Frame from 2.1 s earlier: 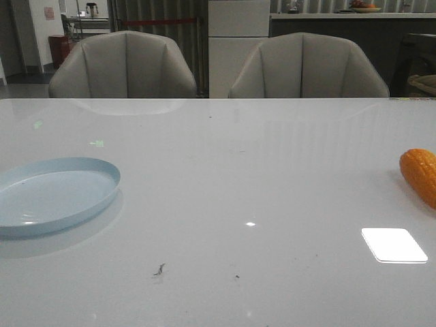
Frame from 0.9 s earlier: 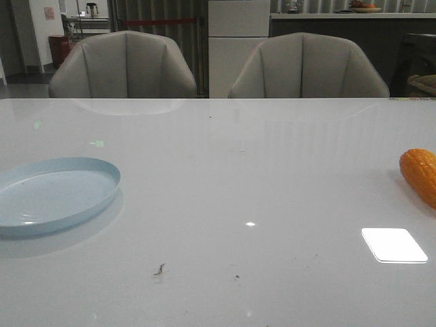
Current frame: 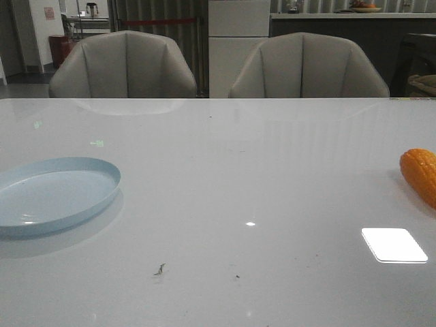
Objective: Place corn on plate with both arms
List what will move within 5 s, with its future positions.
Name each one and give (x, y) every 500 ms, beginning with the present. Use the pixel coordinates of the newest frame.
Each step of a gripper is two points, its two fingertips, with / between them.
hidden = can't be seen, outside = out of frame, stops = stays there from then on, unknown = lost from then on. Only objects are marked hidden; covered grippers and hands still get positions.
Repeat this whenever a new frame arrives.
light blue plate: (49, 196) (49, 196) (49, 196) (49, 196) (49, 196) (49, 196) (49, 196) (49, 196) (51, 196) (90, 153) (181, 137)
robot's left gripper: outside outside outside outside outside outside outside outside/(7, 203) outside (17, 140)/(25, 139) (134, 107)/(141, 104)

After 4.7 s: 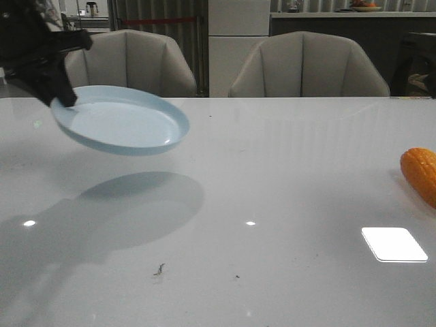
light blue plate: (120, 121) (231, 151) (243, 211) (243, 215) stops
orange corn cob: (431, 180) (431, 180) (431, 180) (431, 180) (431, 180) (431, 180) (431, 180) (431, 180) (430, 180) (422, 171) (355, 132)
robot's left gripper: (66, 106)/(74, 104) (169, 140)/(177, 138) (179, 191)/(188, 190) (164, 163)/(189, 165) outside outside outside outside stops
robot's right gripper: outside outside outside outside outside outside outside (427, 121)/outside (412, 163)/outside (409, 182)/outside (338, 114)/(366, 115)

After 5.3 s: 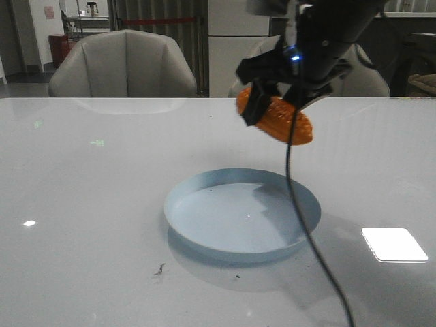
orange corn cob: (275, 117) (248, 197) (248, 200) stops
robot's right gripper: (249, 125)/(276, 122) (222, 211)/(249, 198) (212, 165)/(245, 154) outside outside outside outside stops

